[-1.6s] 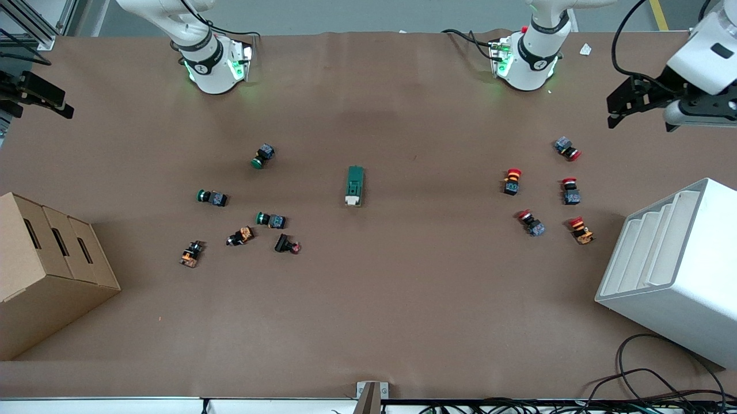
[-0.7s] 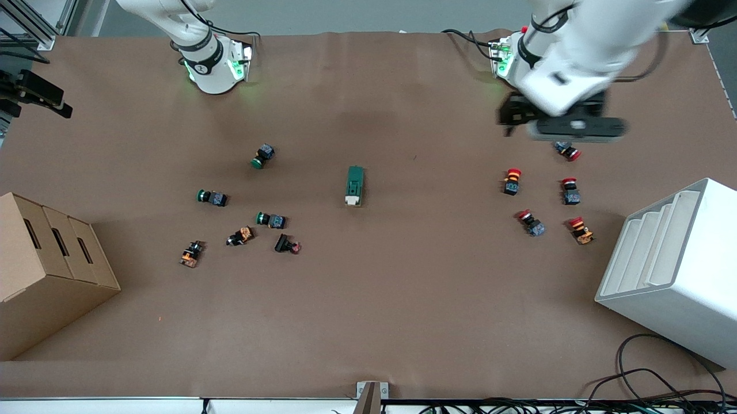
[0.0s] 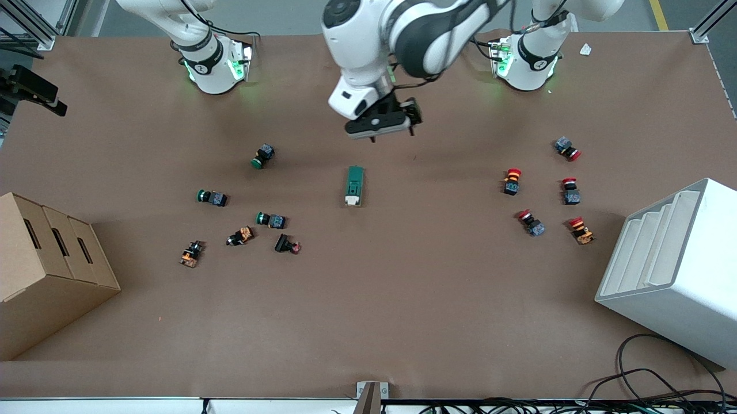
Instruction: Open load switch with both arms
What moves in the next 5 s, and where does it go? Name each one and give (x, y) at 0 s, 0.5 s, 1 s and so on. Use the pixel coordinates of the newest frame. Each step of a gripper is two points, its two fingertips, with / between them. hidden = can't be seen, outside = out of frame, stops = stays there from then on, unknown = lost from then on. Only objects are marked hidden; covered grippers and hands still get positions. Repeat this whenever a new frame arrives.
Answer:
robot's left gripper: (374, 140)/(410, 133) (343, 158)/(373, 147) (341, 168)/(370, 162) (343, 172)/(371, 169) (342, 173)/(370, 172) stops
robot's right gripper: (15, 111)/(64, 112) (14, 111)/(63, 112) (44, 140)/(88, 141) (60, 152)/(102, 158) (141, 170)/(177, 186) (240, 186)/(266, 212) (299, 191)/(316, 219) (336, 185)/(346, 213) (341, 181)/(351, 208) (343, 167)/(354, 195) (343, 153)/(355, 180)

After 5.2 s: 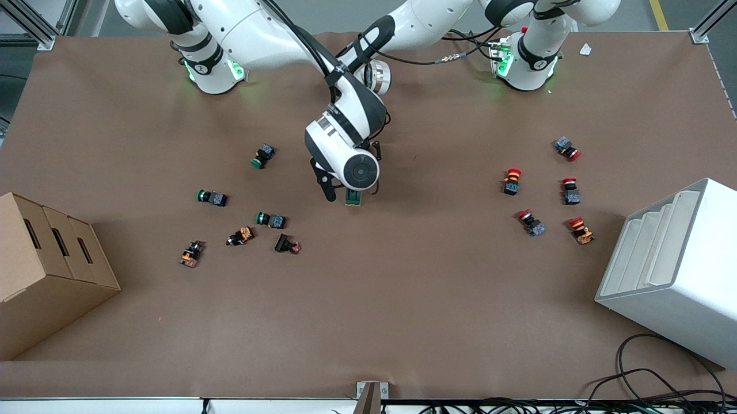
robot's left gripper: (343, 176)/(371, 176) (343, 176)/(371, 176) (343, 176)/(371, 176) (339, 176)/(368, 175) (337, 175)/(367, 170) (339, 180)/(373, 172) (395, 198)/(434, 192) (505, 227)/(551, 222) (591, 216)/(638, 214) (614, 181)/(666, 182) (618, 142)/(669, 146)
robot's right gripper: (343, 148)/(355, 175) (339, 144)/(351, 171) (319, 167)/(337, 192) (253, 202)/(282, 220) (159, 218)/(194, 224) (94, 214)/(134, 214) (71, 199)/(114, 199) (60, 187)/(105, 187) (55, 186)/(100, 185) (59, 176)/(104, 175) (52, 164)/(98, 163)

